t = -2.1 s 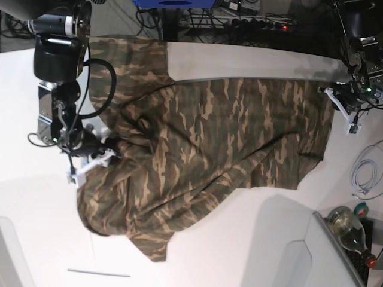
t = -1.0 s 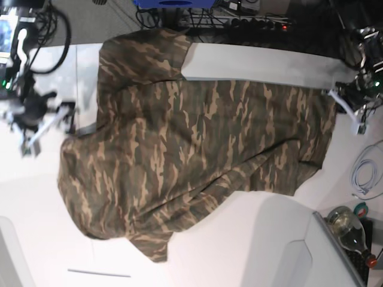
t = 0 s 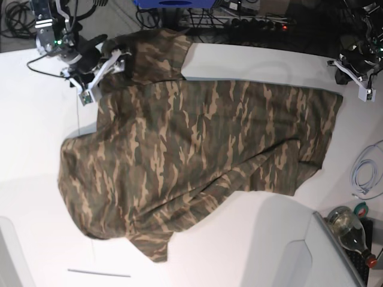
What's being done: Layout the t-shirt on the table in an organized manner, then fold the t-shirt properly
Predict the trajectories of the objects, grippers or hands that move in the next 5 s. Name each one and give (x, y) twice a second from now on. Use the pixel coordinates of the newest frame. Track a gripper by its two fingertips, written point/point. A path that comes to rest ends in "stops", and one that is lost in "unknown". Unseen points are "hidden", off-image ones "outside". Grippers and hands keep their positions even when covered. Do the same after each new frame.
robot's left gripper: (339, 83)/(339, 83) (344, 83)/(326, 83) (365, 114)/(349, 114) (336, 122)/(319, 122) (331, 127)/(330, 127) (294, 151)/(293, 151) (298, 158)/(289, 158) (342, 144)/(321, 149) (332, 132)/(315, 139) (321, 142)/(305, 148) (314, 139)/(312, 140)
robot's right gripper: (126, 81)/(103, 86) (114, 80)/(113, 81) (115, 81)/(114, 82) (115, 82)/(114, 82) (115, 82)/(114, 82) (114, 97)/(113, 98) stops

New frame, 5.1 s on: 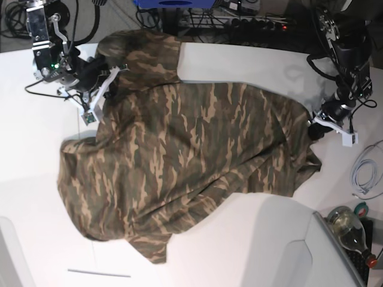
camouflage t-shirt: (176, 148) (171, 153) (158, 202) (150, 243) (144, 193) (143, 178) (146, 171) (148, 164) (147, 164) (148, 162) (148, 160)
robot's left gripper: (314, 137)/(313, 137) (346, 112)/(345, 112) (295, 191)/(294, 191) outside (304, 171)/(303, 171) (298, 135)/(297, 136) (299, 118)/(298, 118) (337, 132)/(321, 134) (267, 167)/(267, 167) (272, 151)/(272, 151) (288, 168)/(288, 168)
robot's right gripper: (113, 98)/(112, 98) (97, 101)/(96, 101) (57, 184)/(56, 184) outside (35, 151)/(34, 151) (42, 121)/(42, 121) (49, 109)/(30, 105) (64, 95)/(50, 94) (70, 84)/(70, 84) (56, 69)/(55, 69) (59, 113)/(59, 113)

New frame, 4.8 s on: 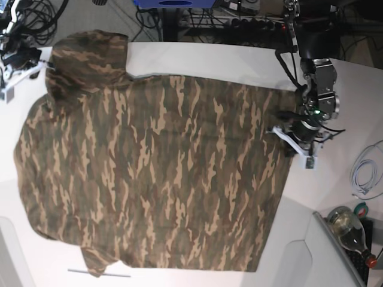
robot's left gripper: (288, 156)/(288, 156) (275, 159)/(275, 159) (286, 149)/(286, 149) (285, 154)/(285, 154) (287, 152)/(287, 152) (297, 157)/(297, 157) (283, 119)/(283, 119) (298, 124)/(298, 124) (310, 94)/(290, 95) (301, 93)/(285, 96) (283, 91)/(282, 91)
robot's right gripper: (33, 79)/(33, 79) (60, 93)/(60, 92) (52, 71)/(52, 71) (25, 121)/(25, 120) (18, 110)/(18, 110) (14, 112)/(13, 111) (53, 90)/(53, 90) (40, 105)/(39, 104) (73, 101)/(65, 100) (51, 100)/(33, 91) (52, 70)/(36, 62)

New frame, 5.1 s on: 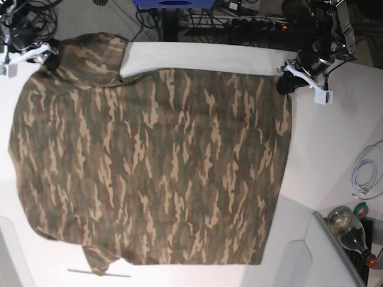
camouflage t-shirt: (145, 156) (147, 155) (152, 149) (147, 169) (146, 180) (146, 183) (147, 185) stops
robot's left gripper: (283, 91)/(282, 91) (285, 93)/(284, 93) (300, 98)/(299, 98) (300, 134)/(299, 134) (294, 152)/(293, 153) (288, 159)/(287, 159) (285, 161)/(283, 161) (288, 161)/(287, 161) (288, 160)/(287, 161) (314, 176)/(291, 184) (336, 127)/(314, 131)
robot's right gripper: (51, 71)/(35, 64) (61, 68)/(58, 67) (55, 70)/(54, 70) (42, 110)/(41, 109) (48, 136)/(47, 136) (44, 147)/(43, 147) (54, 154)/(53, 154) (59, 159)/(59, 159) (60, 165)/(56, 165) (46, 156)/(29, 153) (54, 115)/(34, 109)

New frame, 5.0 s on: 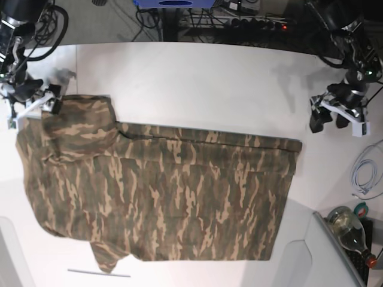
robot's left gripper: (336, 127)/(314, 131) (334, 126)/(312, 129) (334, 126)/(312, 129) (334, 125)/(312, 129) (331, 125)/(308, 128) (315, 127)/(303, 131) (308, 137)/(297, 143) (309, 145)/(298, 151) (301, 150)/(289, 156) (300, 150)/(294, 153) (297, 150)/(296, 150)
robot's right gripper: (54, 115)/(34, 109) (47, 112)/(46, 111) (51, 175)/(50, 174) (69, 209)/(68, 209) (78, 214)/(57, 206) (77, 161)/(52, 159) (78, 156)/(52, 153) (78, 155)/(52, 153) (77, 155)/(52, 153) (77, 156)/(52, 154) (65, 156)/(41, 150)

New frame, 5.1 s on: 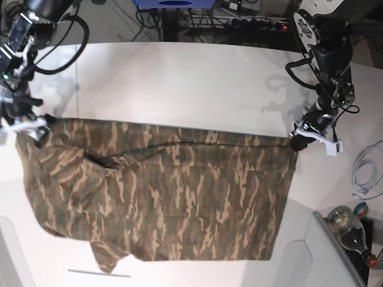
camouflage t-shirt: (151, 189) (154, 185) (156, 181) stops
robot's left gripper: (297, 149)/(296, 150) (297, 150)/(296, 150) (301, 132)/(300, 133) (308, 129)/(296, 134) (307, 129)/(298, 132) (293, 136)/(293, 136) (307, 134)/(304, 137) (306, 130)/(298, 137) (301, 133)/(293, 140) (290, 149)/(281, 155) (281, 166)/(273, 172)
robot's right gripper: (37, 148)/(17, 134) (31, 133)/(21, 114) (34, 126)/(34, 126) (33, 120)/(32, 120) (32, 128)/(23, 114) (31, 122)/(20, 107) stops

